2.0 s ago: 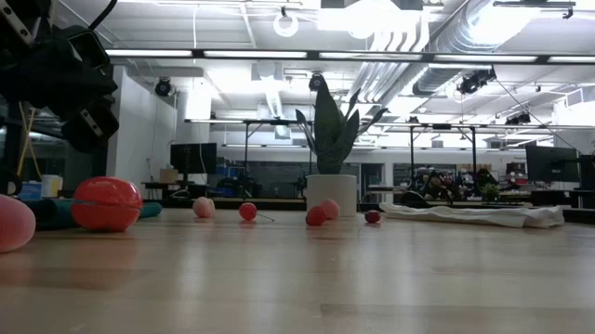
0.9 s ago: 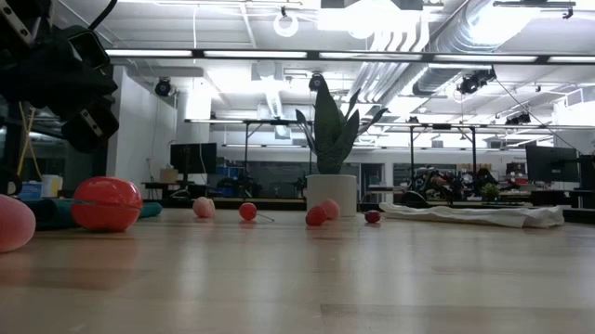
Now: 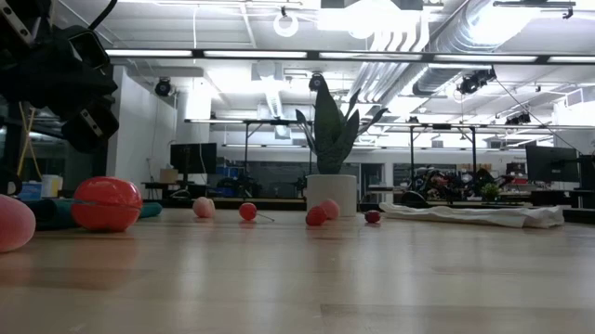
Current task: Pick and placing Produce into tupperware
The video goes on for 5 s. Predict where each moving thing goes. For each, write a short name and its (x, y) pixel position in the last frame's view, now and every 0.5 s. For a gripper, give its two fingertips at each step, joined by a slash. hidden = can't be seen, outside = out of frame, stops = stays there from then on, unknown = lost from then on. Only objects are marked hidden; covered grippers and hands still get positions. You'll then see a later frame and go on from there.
robot's right gripper: outside outside outside outside outside (548, 64)/(564, 70) (507, 94)/(521, 98) (482, 105)/(492, 110) (450, 132)/(457, 137) (425, 146)/(432, 152) (383, 151)/(389, 156)

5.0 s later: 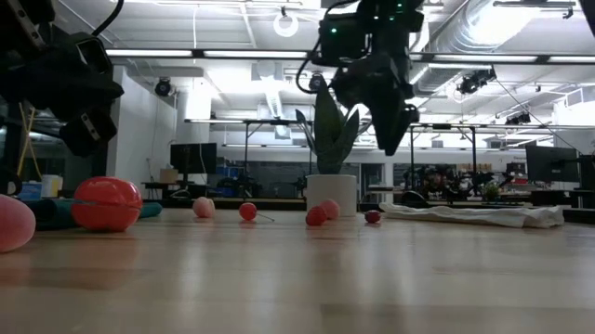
robot's right gripper: (385, 150)/(391, 155) (374, 163)/(383, 167) (365, 164)/(380, 167) (356, 167)/(372, 171) (358, 189)/(375, 191) (354, 198)/(371, 200) (351, 197)/(368, 200) stops

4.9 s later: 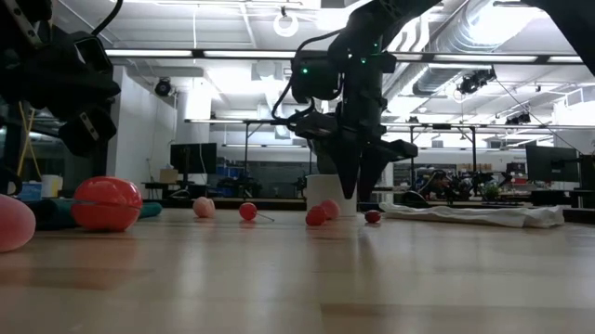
robot's right gripper: (352, 199)/(364, 201) (361, 211)/(374, 213) (354, 210)/(367, 212) (365, 211)/(377, 212) (382, 211)/(394, 211) (375, 211)/(387, 212) (377, 214)/(389, 215) (378, 215)/(385, 216) (380, 215)/(383, 215) (383, 215)/(383, 215) (387, 213)/(387, 213)

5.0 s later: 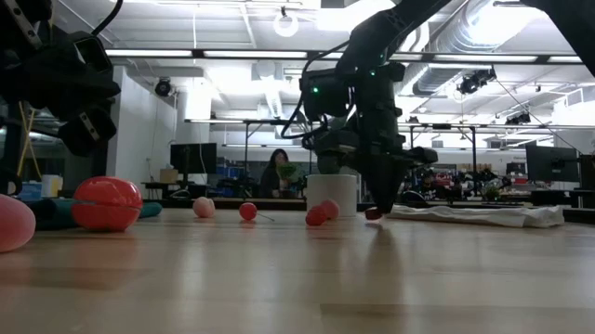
dark red cherry: (373, 213) (365, 199) (363, 166) (361, 133) (356, 96) (363, 67) (399, 42) (473, 21) (532, 4) hidden hidden
robot's right gripper: (387, 213)/(387, 213) (380, 196)/(380, 196) (373, 165)/(373, 165) (374, 130)/(374, 130) (367, 90)/(367, 90) (375, 61)/(375, 61) (392, 27)/(392, 27) outside outside outside outside

